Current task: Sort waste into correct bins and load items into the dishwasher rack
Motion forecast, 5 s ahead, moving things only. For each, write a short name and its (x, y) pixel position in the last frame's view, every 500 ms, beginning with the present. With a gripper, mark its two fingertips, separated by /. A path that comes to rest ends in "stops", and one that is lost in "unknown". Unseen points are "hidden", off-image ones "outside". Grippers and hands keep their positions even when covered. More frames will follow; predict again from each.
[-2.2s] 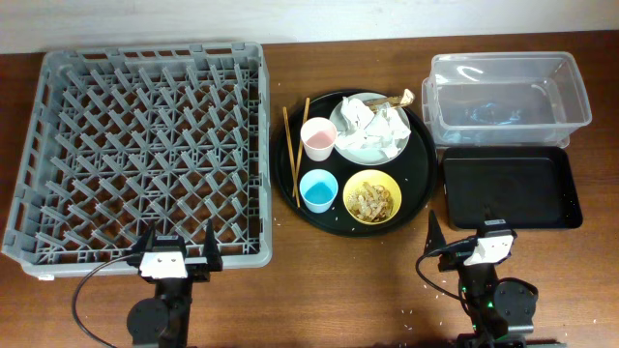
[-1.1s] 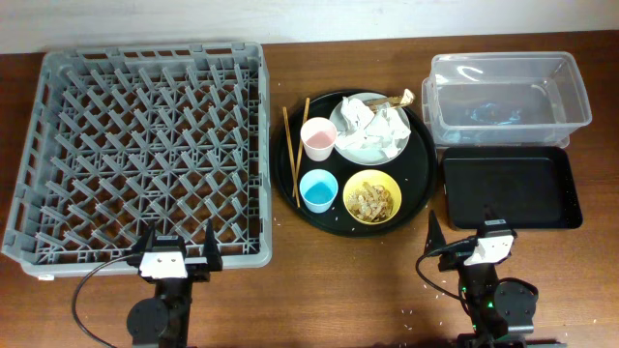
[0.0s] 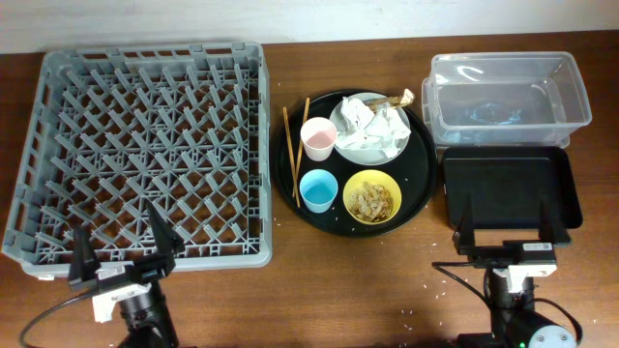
crumpled white napkin: (373, 127) (373, 127) (373, 127) (373, 127) (373, 127) (373, 128) (372, 135) (370, 142) (376, 117) (417, 104) (469, 101)
gold foil wrapper: (386, 102) (386, 102) (386, 102) (386, 102) (386, 102) hidden hidden hidden (375, 109) stops
robot's left gripper: (77, 224)/(144, 201) (61, 158)/(136, 145) (104, 77)/(170, 87) (135, 63)/(193, 75) stops
robot's right gripper: (471, 191)/(540, 188) (463, 126)/(530, 111) (429, 51)/(487, 25) (356, 82)/(397, 59) (346, 106)/(381, 94) (355, 106)/(390, 95) (355, 130)/(384, 121) (373, 138)/(373, 137) (374, 123)/(374, 123) (466, 54)/(466, 54) (462, 62)/(492, 73)

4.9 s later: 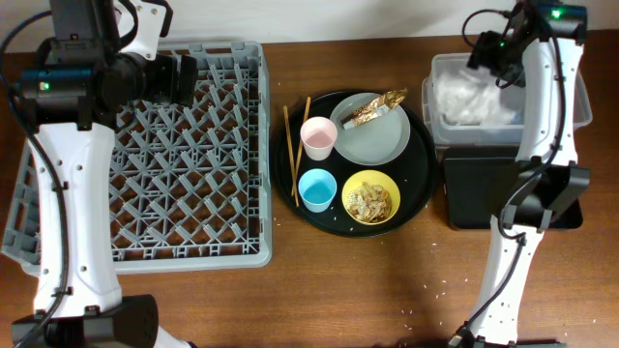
gold foil wrapper: (375, 109) (375, 109) hidden hidden hidden (481, 110) stops
yellow bowl: (371, 196) (371, 196) (371, 196) (371, 196) (371, 196) (371, 196) (371, 196) (371, 196) (373, 197) (382, 194) (412, 174)
food scraps: (370, 202) (370, 202) (370, 202) (370, 202) (370, 202) (370, 202) (370, 202) (370, 202) (371, 202) (378, 199) (409, 180)
robot's right gripper: (471, 63)/(502, 75) (387, 55)/(412, 66) (357, 104)/(380, 114) (363, 124)/(374, 128) (415, 65)/(415, 66) (475, 84)/(500, 106) (442, 72)/(476, 87) (368, 157)/(402, 157) (335, 181)/(358, 185) (352, 192)/(352, 192) (395, 151)/(395, 151)

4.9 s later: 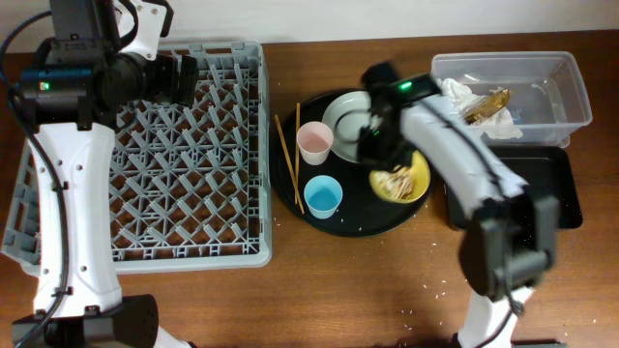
yellow bowl: (399, 176) (462, 166) (496, 160) (521, 148) (521, 147) (505, 153) (444, 166) (383, 179) (377, 181) stops
food scraps: (395, 181) (466, 175) (498, 183) (509, 193) stops
robot's right gripper: (375, 168)/(375, 168) (470, 141)/(470, 141) (497, 160)/(497, 160) (527, 146)/(527, 146) (527, 146)/(527, 146) (528, 145)/(528, 145) (434, 130)/(434, 130) (361, 172)/(361, 172) (352, 179)/(372, 182) (331, 170)/(354, 171) (333, 189)/(349, 189)

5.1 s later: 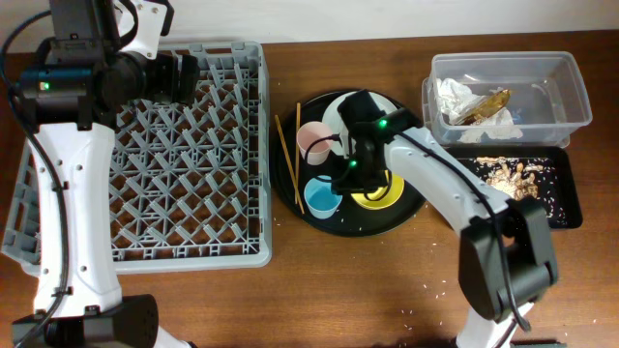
blue cup: (323, 196) (328, 189) (339, 112) (331, 80) (313, 79) (305, 81) (300, 84) (265, 77) (215, 69) (235, 100) (241, 103)
robot's left gripper: (138, 62)/(195, 74) (148, 72)/(195, 75) (219, 74)/(255, 65) (291, 92)/(290, 71) (306, 96)/(305, 74) (308, 100)/(307, 73) (305, 95)/(303, 75) (257, 81)/(266, 68) (192, 64)/(225, 61) (219, 98)/(248, 100) (211, 99)/(256, 103)
robot's right gripper: (334, 191)/(346, 191) (345, 190)/(345, 190) (363, 99)/(363, 100) (336, 86)/(336, 86) (324, 81)/(324, 81) (316, 88)/(316, 88) (308, 89)/(317, 93) (340, 90)/(360, 105) (374, 100)/(399, 117) (376, 105)/(401, 123) (363, 109)/(391, 123)

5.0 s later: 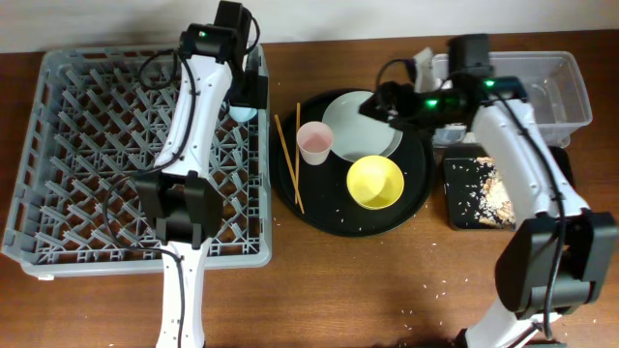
pink cup: (314, 142) (313, 141) (309, 139) (295, 95) (287, 60) (291, 56) (301, 50) (299, 50) (296, 51) (306, 53) (271, 87)
robot's left gripper: (211, 100)/(256, 103) (152, 80)/(199, 66) (159, 81)/(205, 66) (231, 61)/(256, 48) (294, 66)/(310, 57) (299, 65)/(312, 59) (287, 60)/(297, 53) (286, 58)/(297, 51) (286, 55)/(296, 49) (289, 52)/(294, 48) (241, 66)/(262, 63)
robot's right gripper: (358, 111)/(387, 123) (324, 139)/(343, 142) (331, 148)/(332, 148) (325, 65)/(325, 65) (300, 62)/(300, 62) (307, 59)/(307, 59) (318, 54)/(318, 54) (315, 54)/(315, 55) (312, 57)/(312, 57) (310, 58)/(311, 61) (347, 56)/(353, 73)

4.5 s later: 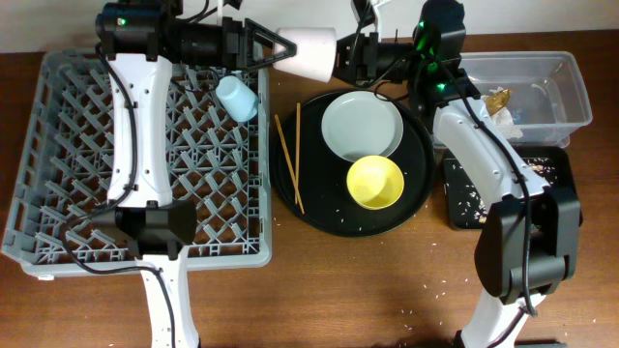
yellow bowl: (375, 182) (375, 182) (375, 182) (375, 182) (375, 182) (375, 182) (375, 182) (375, 182) (375, 182) (341, 143) (308, 104)
pink cup: (306, 53) (271, 87) (236, 120) (232, 131) (234, 136) (237, 142) (238, 154) (239, 155) hidden hidden hidden
robot's left gripper: (289, 52)/(294, 48) (241, 66)/(262, 63) (211, 101)/(239, 105) (224, 124)/(251, 126) (226, 120)/(253, 122) (222, 132)/(249, 134) (220, 146)/(250, 149) (232, 116)/(277, 116) (323, 125)/(361, 138) (349, 160)/(362, 165) (350, 178)/(350, 178)
robot's right gripper: (310, 58)/(311, 61) (347, 56)/(353, 73) (376, 115)/(407, 132) (382, 119)/(413, 131) (382, 121)/(414, 133) (382, 123)/(414, 135) (382, 123)/(414, 135) (385, 124)/(412, 135) (495, 73)/(529, 96) (490, 85)/(524, 108) (490, 85)/(525, 108)

